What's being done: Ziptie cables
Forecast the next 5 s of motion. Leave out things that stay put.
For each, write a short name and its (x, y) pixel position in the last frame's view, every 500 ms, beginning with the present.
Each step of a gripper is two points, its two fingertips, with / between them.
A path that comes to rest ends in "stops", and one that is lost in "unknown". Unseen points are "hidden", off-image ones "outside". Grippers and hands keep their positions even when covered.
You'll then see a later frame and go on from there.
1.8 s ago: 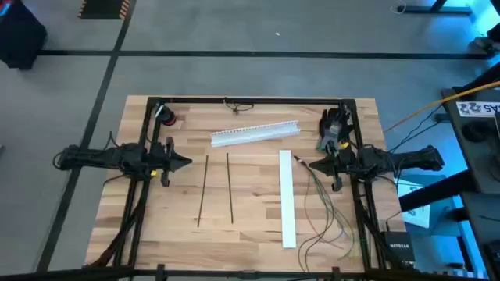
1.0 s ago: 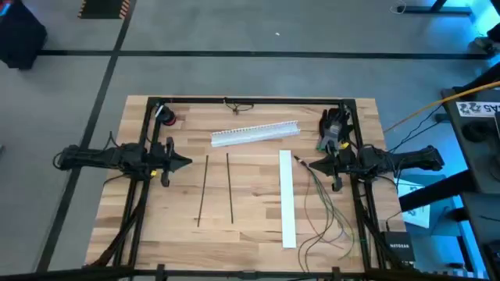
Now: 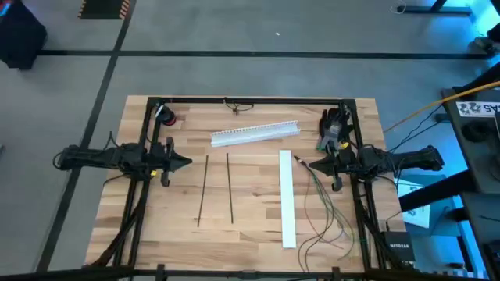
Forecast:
black zip tie: (230, 188) (230, 188) (230, 188) (230, 188) (230, 188) (230, 188) (230, 188) (230, 188) (231, 184) (234, 175) (237, 166)
left gripper: (192, 161)/(192, 162) (192, 161)/(192, 162) (192, 161)/(192, 162) (192, 161)/(192, 162) (198, 150)/(198, 151) (203, 140)/(203, 141) (222, 145)/(220, 147) (229, 154)/(223, 157) (235, 154)/(228, 156) (243, 145)/(239, 147) (251, 136)/(249, 138)
right gripper: (309, 164)/(309, 165) (309, 164)/(309, 165) (309, 164)/(309, 165) (309, 164)/(309, 165) (313, 151)/(313, 153) (318, 139)/(318, 140) (318, 137)/(318, 139) (312, 145)/(312, 148) (310, 147)/(310, 152) stops

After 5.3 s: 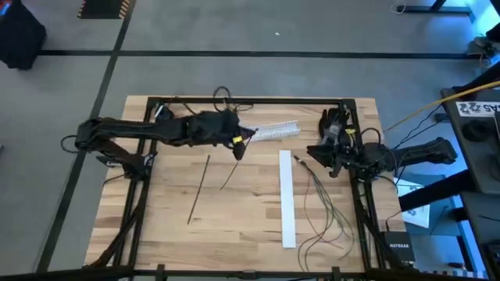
black zip tie: (239, 160) (252, 137) (252, 140) (252, 144) (252, 148) (253, 151) (255, 152) (253, 146) (251, 137) (248, 126) (246, 126)
left gripper: (256, 131)/(255, 133) (263, 118)/(262, 119) (265, 127)/(264, 129) (266, 136)/(265, 138) (266, 143)/(265, 144) (265, 146)/(264, 148) (268, 147)/(267, 148) (267, 147)/(266, 149) (262, 144)/(261, 146) (257, 140)/(256, 142) (252, 135)/(251, 137)
right gripper: (306, 147)/(306, 152) (277, 157)/(277, 161) (261, 155)/(261, 160) (249, 152)/(250, 159) (242, 145)/(245, 155) (243, 147)/(244, 156) (241, 153)/(243, 159) (243, 152)/(243, 155) (244, 141)/(244, 143) (245, 127)/(245, 129) (244, 123)/(244, 125)

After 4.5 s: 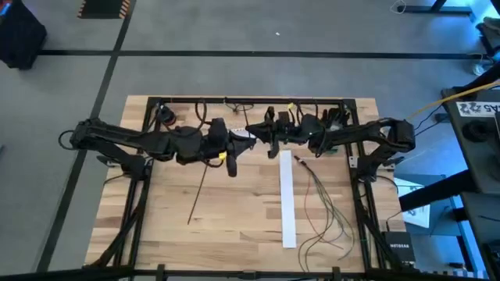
black zip tie: (248, 126) (246, 126) (245, 127) (243, 127) (244, 125) (244, 124) (244, 124) (244, 127) (243, 130) (240, 126) (238, 122)
left gripper: (257, 140)/(256, 142) (252, 135)/(251, 137) (247, 130)/(246, 132) (242, 125)/(241, 127) (243, 123)/(242, 125) (243, 121)/(243, 124) (244, 119)/(243, 121) (243, 119)/(243, 121) (242, 123)/(241, 125) (238, 119)/(237, 121) (239, 119)/(238, 122)
right gripper: (245, 127)/(245, 129) (244, 123)/(244, 125) (243, 119)/(243, 120) (242, 115)/(242, 116) (243, 114)/(243, 116) (245, 114)/(245, 115) (245, 116)/(245, 118) (243, 121)/(243, 123) (240, 123)/(240, 126) (241, 119)/(241, 122) (241, 110)/(241, 116)

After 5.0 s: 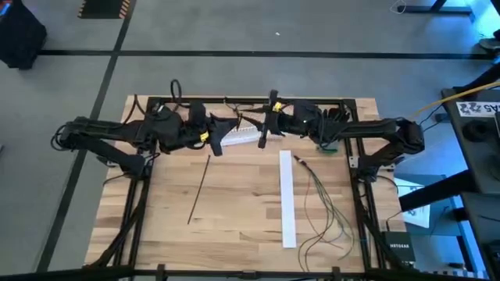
black zip tie: (238, 122) (240, 123) (242, 125) (244, 126) (243, 127) (242, 128) (242, 129) (248, 129) (246, 132) stops
left gripper: (239, 119)/(238, 122) (243, 122)/(242, 124) (247, 124)/(246, 125) (251, 126)/(250, 127) (248, 126)/(248, 128) (243, 129)/(242, 131) (238, 132)/(237, 133) stops
right gripper: (241, 110)/(241, 116) (244, 113)/(244, 120) (247, 116)/(247, 123) (250, 119)/(250, 126) (250, 119)/(250, 121) (253, 117)/(253, 119) (260, 114)/(259, 117) (280, 108)/(278, 116) (291, 133)/(288, 139) (301, 158)/(298, 162) (302, 158)/(300, 161)

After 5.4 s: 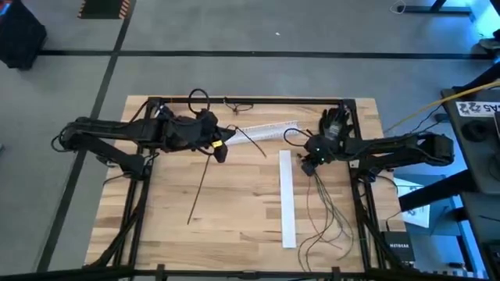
black zip tie: (245, 136) (250, 130) (268, 138) (272, 144) (275, 150) (280, 158) (283, 172) (274, 176) (259, 172) (257, 167) (259, 163)
bundle of coloured cables: (325, 213) (312, 188) (290, 178) (289, 178) (289, 178) (288, 178) (283, 180) (280, 182) stops
left gripper: (236, 130)/(235, 133) (242, 125)/(241, 127) (266, 136)/(265, 138) (269, 140)/(268, 143) (272, 145)/(271, 147) (275, 150)/(274, 152) (272, 158)/(271, 160) (266, 161)/(265, 164) (259, 156)/(257, 161) (255, 152)/(254, 158) (254, 150)/(254, 157)
right gripper: (303, 158)/(302, 159) (287, 137)/(287, 139) (270, 148)/(270, 150) (269, 147)/(269, 149) (268, 146)/(269, 148) (267, 145)/(268, 147) (262, 149)/(262, 152) (260, 156)/(261, 158) stops

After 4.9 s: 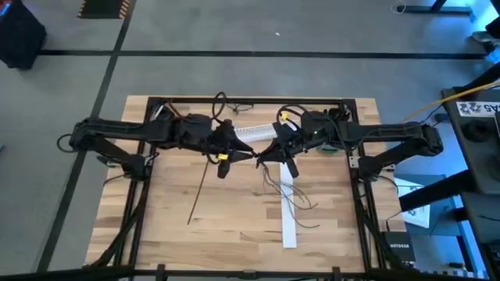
black zip tie: (259, 162) (259, 164) (257, 166) (255, 168) (257, 171) (246, 172) (248, 165) (248, 165) (248, 165) (250, 166) (253, 162)
bundle of coloured cables: (278, 183) (278, 183) (274, 183) (270, 182) (266, 180) (258, 184) stops
left gripper: (254, 150)/(253, 157) (256, 152)/(255, 159) (252, 150)/(251, 156) (247, 148)/(247, 152) (244, 146)/(243, 149) (236, 158)/(231, 162) (248, 162)/(238, 165) (252, 159)/(244, 162) (249, 165)/(242, 168) (251, 169)/(248, 171) (255, 163)/(253, 165)
right gripper: (257, 157)/(258, 159) (256, 158)/(257, 160) (258, 155)/(258, 160) (259, 152)/(259, 159) (262, 149)/(262, 158) (272, 159)/(270, 167) (273, 156)/(270, 165) (279, 167)/(277, 176) (279, 167)/(277, 175) (279, 166)/(277, 175) (274, 162)/(271, 169)

